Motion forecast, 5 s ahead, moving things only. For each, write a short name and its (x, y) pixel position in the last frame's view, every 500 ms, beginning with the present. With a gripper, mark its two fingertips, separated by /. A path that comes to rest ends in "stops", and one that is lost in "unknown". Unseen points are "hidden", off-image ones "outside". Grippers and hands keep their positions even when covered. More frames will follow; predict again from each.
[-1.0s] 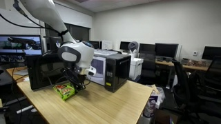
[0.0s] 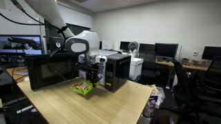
green snack packet: (85, 87) (85, 76) (85, 64) (84, 55) (87, 48) (92, 44) (94, 47) (95, 50) stops
gripper: (94, 87)/(94, 87) (96, 75)/(96, 75) (96, 62)/(96, 62) (95, 55)/(95, 55) (97, 47)/(97, 47) (101, 43)/(101, 43) (102, 48)/(102, 48) (109, 43)/(106, 43) (111, 36)/(105, 37) (93, 36)/(86, 36) (73, 36)/(65, 36)

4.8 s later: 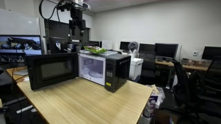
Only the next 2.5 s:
black microwave door: (54, 70) (54, 70) (56, 70) (69, 70) (82, 70) (89, 70)
gripper: (80, 36)/(73, 36) (59, 39)/(50, 39) (45, 47)/(37, 46) (46, 59)/(44, 59) (74, 62)/(74, 62) (88, 61)/(87, 61)

